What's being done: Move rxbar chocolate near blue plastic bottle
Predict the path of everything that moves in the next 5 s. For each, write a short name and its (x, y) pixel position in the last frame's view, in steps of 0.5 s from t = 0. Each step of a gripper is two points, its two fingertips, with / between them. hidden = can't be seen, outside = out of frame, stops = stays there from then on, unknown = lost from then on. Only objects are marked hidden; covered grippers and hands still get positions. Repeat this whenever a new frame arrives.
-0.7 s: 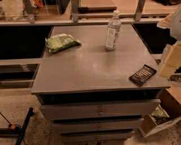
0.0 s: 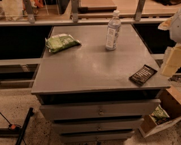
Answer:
robot gripper: (158, 28)/(162, 75) (155, 35)/(167, 78) (150, 42)/(170, 80) (145, 50)/(170, 82) (142, 57)/(165, 82) (141, 61)/(161, 83) (139, 64)/(156, 84) (138, 67)/(153, 84) (136, 67)/(151, 84) (135, 67)/(152, 86) (135, 69)/(150, 86)

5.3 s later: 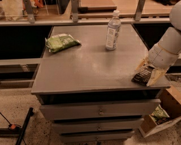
black rxbar chocolate bar: (145, 75) (146, 75) (146, 73) (147, 70) (147, 66) (141, 62) (135, 58) (128, 55) (121, 54) (118, 52) (116, 50)
robot gripper: (135, 71)/(148, 86) (136, 73)/(147, 86) (137, 71)/(146, 83) (137, 67)/(146, 79) (138, 63)/(145, 75) (132, 59)/(139, 70) (126, 55)/(132, 66) (119, 52)/(125, 62) (113, 52)/(118, 62) (110, 51)/(115, 60) (108, 48)/(114, 58)

